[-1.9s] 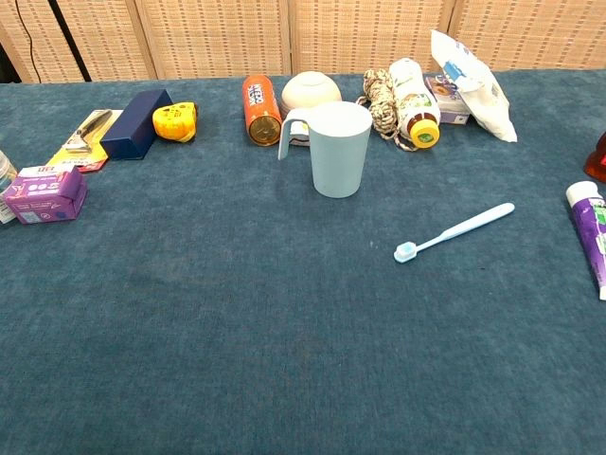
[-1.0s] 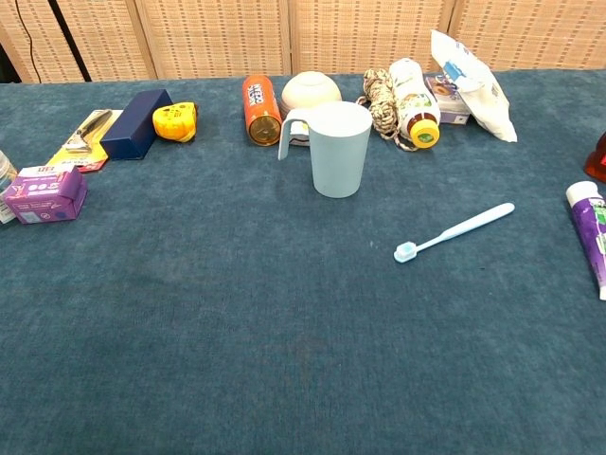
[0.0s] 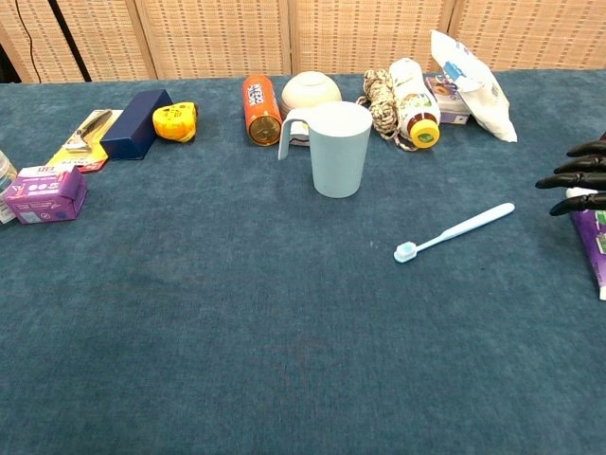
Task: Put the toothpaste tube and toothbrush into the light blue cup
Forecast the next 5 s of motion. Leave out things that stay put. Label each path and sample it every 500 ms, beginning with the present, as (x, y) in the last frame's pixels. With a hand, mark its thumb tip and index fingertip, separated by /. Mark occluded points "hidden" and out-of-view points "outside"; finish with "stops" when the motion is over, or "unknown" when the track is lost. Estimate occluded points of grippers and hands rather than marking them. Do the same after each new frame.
purple toothpaste tube: (597, 235) (589, 242) (576, 239) (577, 245) (580, 228) (564, 155) (498, 26) (417, 8) (376, 31) (359, 54) (345, 104)
five-fingered robot hand: (604, 251)/(551, 213) (604, 248)/(504, 214) (595, 256)/(536, 230) (589, 264)/(564, 243) (589, 250)/(569, 222) (580, 177)/(577, 131) (518, 31)/(507, 0) outside (359, 18)/(369, 0) (355, 46)/(366, 11) (357, 73)/(355, 24)

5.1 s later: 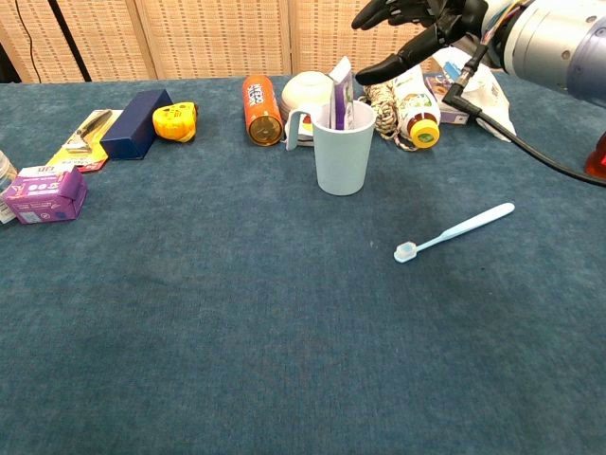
light blue toothbrush: (456, 230) (456, 230) (456, 230) (456, 230) (456, 230) (456, 230) (456, 230) (456, 231) (458, 233) (479, 220) (508, 145)
five-fingered robot hand: (358, 78)/(353, 26) (395, 39)/(402, 0) (555, 153)/(504, 73) (555, 234)/(512, 184) (528, 221)/(506, 191) (505, 223)/(487, 203) (493, 227)/(478, 210) (489, 231)/(479, 217) (487, 231)/(481, 219) (508, 217)/(504, 205) (543, 146)/(539, 131)

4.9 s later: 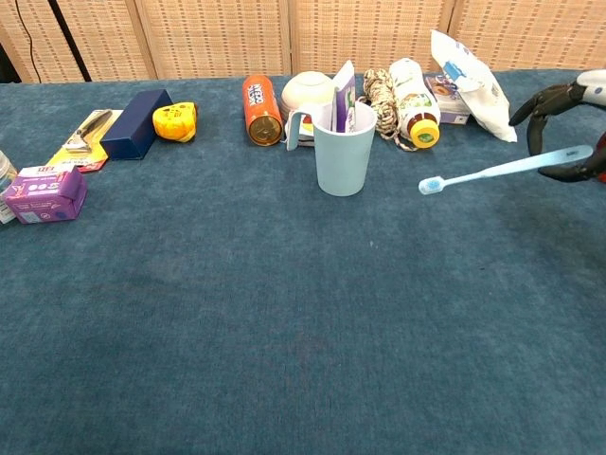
light blue toothbrush: (508, 169) (511, 49) (460, 16) (400, 17) (385, 33) (378, 24) (379, 22) (367, 36) (370, 42) (369, 54) (366, 68)
five-fingered robot hand: (540, 170)/(536, 155) (554, 53)/(552, 33) (508, 9)/(504, 0) (440, 2)/(431, 0) (414, 26)/(408, 12) (410, 10)/(402, 3) (412, 2)/(402, 0) (398, 12)/(385, 0) (402, 8)/(387, 0) (398, 18)/(383, 9) (391, 33)/(375, 23)

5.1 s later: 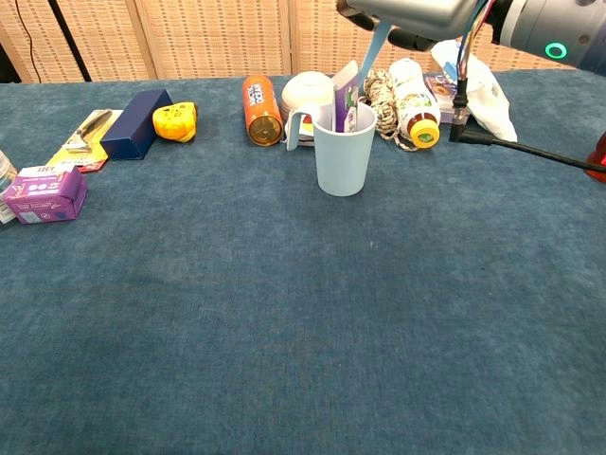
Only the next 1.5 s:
light blue toothbrush: (365, 70) (356, 127) stops
five-fingered robot hand: (389, 36)/(373, 26) (394, 15)/(383, 0) outside outside

